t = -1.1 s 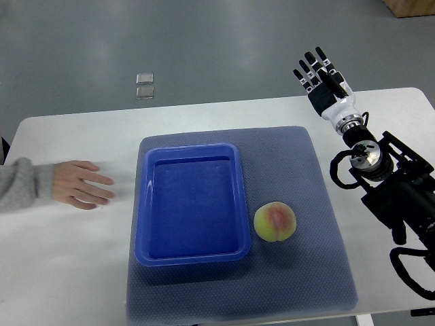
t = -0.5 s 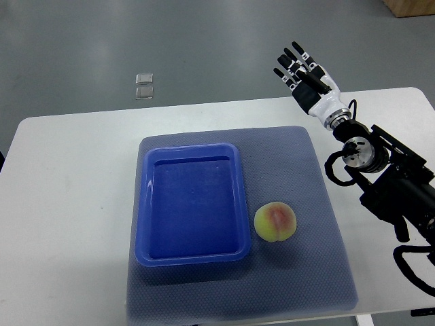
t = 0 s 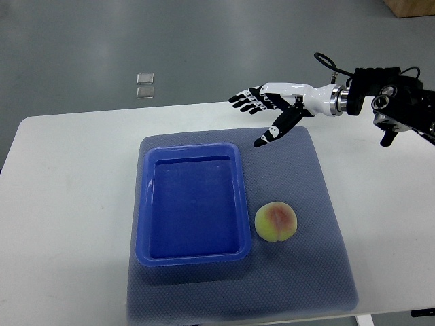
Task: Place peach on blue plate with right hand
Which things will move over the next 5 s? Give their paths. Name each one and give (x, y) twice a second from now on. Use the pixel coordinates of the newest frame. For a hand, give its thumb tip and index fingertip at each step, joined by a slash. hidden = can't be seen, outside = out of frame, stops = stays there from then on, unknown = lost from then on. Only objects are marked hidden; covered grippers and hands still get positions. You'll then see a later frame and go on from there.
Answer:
yellow-red peach: (275, 221) (275, 221) (275, 221) (275, 221) (276, 213) (282, 172) (264, 157) (215, 180) (166, 202) (182, 201) (185, 202)
right hand (black-and-white robot): (256, 144)/(230, 101) (296, 185)/(244, 153) (284, 207)/(239, 168) (288, 231)/(248, 192) (289, 232)/(253, 194) (291, 190)/(260, 158) (272, 174)/(244, 146) (222, 196)/(195, 169) (173, 217)/(147, 192) (188, 217)/(164, 192) (195, 215)/(160, 180)

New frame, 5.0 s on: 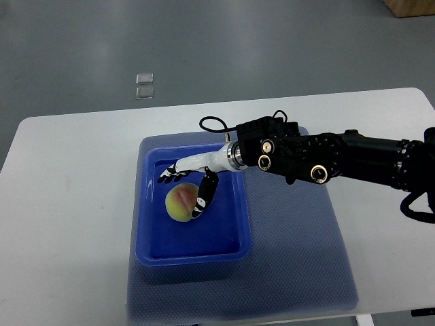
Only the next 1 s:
right hand (black-and-white robot): (194, 216)/(158, 181) (264, 155)/(234, 124) (334, 93)/(311, 67)

